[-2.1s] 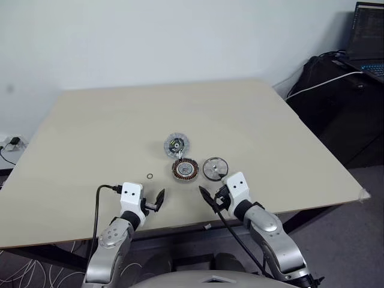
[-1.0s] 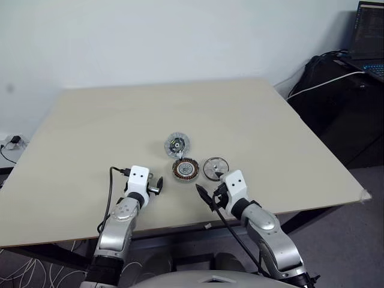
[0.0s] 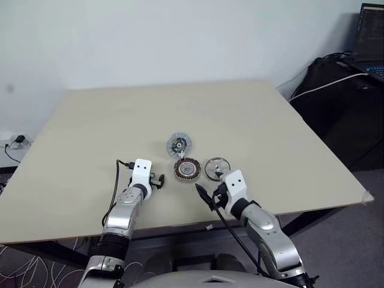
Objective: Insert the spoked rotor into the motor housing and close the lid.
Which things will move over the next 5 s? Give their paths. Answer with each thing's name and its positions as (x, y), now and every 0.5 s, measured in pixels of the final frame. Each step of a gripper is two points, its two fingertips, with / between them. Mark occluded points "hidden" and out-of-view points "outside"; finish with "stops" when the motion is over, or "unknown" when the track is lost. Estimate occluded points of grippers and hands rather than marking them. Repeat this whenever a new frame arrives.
small metal ring: (152, 175) hidden hidden hidden hidden hidden hidden hidden (184, 169) (183, 169) hidden
left gripper: (146, 175)/(163, 174) (151, 170)/(163, 169) (155, 163)/(162, 162) (172, 158)/(176, 157) (185, 165)/(189, 166) (182, 164)/(192, 165) (173, 161)/(189, 163) (165, 169)/(176, 170) (156, 177)/(163, 178) (153, 181)/(158, 181) (153, 181)/(158, 181)
right gripper: (195, 183)/(215, 172) (196, 182)/(216, 171) (197, 181)/(218, 170) (198, 180)/(218, 169) (198, 180)/(218, 169) (198, 180)/(218, 169) (197, 178)/(212, 170) (191, 175)/(202, 170) (186, 173)/(191, 169) (181, 171)/(184, 168) (179, 169)/(182, 167)

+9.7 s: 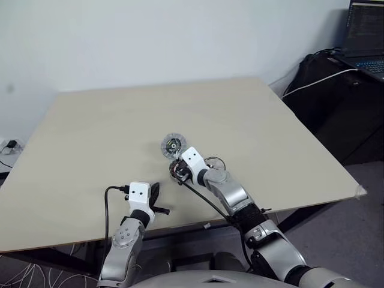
spoked rotor: (213, 168) (212, 168) (211, 168) (210, 168) (211, 168) (211, 168) (211, 168) (210, 168) (209, 165) (201, 158) (185, 158)
right gripper: (177, 170)/(179, 167) (182, 172)/(184, 169) (180, 170)/(183, 168) (176, 169)/(178, 166) (190, 159)/(192, 157) (215, 160)/(217, 157) (217, 166)/(215, 158) (214, 169)/(212, 162) (213, 170)/(211, 165) (208, 164)/(206, 160) (192, 163)/(190, 159)

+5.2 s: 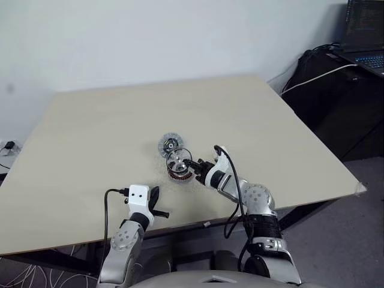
spoked rotor: (179, 161) (178, 163) (179, 167) stops
right gripper: (185, 164)/(183, 160) (185, 167)/(184, 163) (186, 169)/(179, 158) (194, 165)/(189, 154) (182, 166)/(179, 159) (179, 165)/(177, 159) (176, 165)/(175, 159) (174, 169)/(173, 164) (185, 177)/(187, 167) (181, 177)/(184, 163) (183, 181)/(186, 160)

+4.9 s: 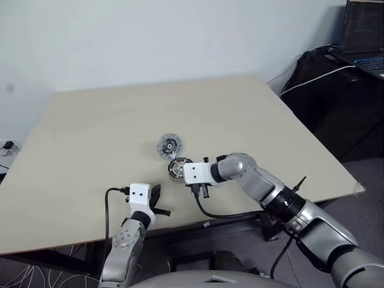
spoked rotor: (181, 168) (182, 168) (181, 168) (182, 167) (188, 164) (194, 171) (190, 178) (182, 180) (173, 178) (171, 178) (165, 181)
motor housing with copper coils: (181, 170) (182, 170) (181, 170) (182, 170) (187, 166) (193, 174) (188, 181) (182, 183) (172, 181) (170, 181) (165, 183)
round gray motor lid: (169, 146) (170, 146) (170, 146) (172, 146) (189, 140) (206, 148) (208, 158) (207, 161) hidden hidden hidden
left gripper: (155, 184)/(160, 184) (154, 185)/(159, 185) (154, 185)/(159, 185) (154, 184)/(159, 184) (154, 183)/(159, 183) (155, 183)/(160, 183) (155, 183)/(160, 183) (155, 184)/(159, 184) (154, 184)/(159, 184) (152, 185)/(157, 185) (144, 195)/(148, 195)
right gripper: (184, 181)/(187, 161) (178, 182)/(181, 159) (179, 181)/(182, 160) (180, 179)/(181, 160) (184, 173)/(188, 156) (187, 178)/(193, 163) (182, 185)/(185, 171) (176, 186)/(179, 172) (172, 183)/(175, 168) (167, 180)/(171, 167) (163, 181)/(168, 171)

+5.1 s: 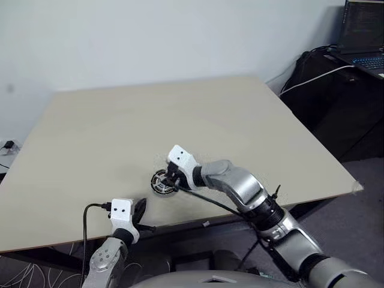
round gray motor lid: hidden (187, 167) (188, 167) (187, 167) (187, 166) (182, 167) (174, 169) (168, 175) (164, 181) stops
left gripper: (142, 198)/(146, 198) (152, 200)/(157, 200) (156, 200)/(160, 200) stops
right gripper: (162, 182)/(168, 172) (169, 192)/(172, 176) (166, 144)/(172, 134) (205, 166)/(211, 156) (203, 173)/(207, 162) (189, 168)/(189, 161) (170, 166)/(171, 161) (161, 172)/(163, 167) (159, 178)/(161, 172) (155, 169)/(163, 157) (154, 187)/(162, 165)

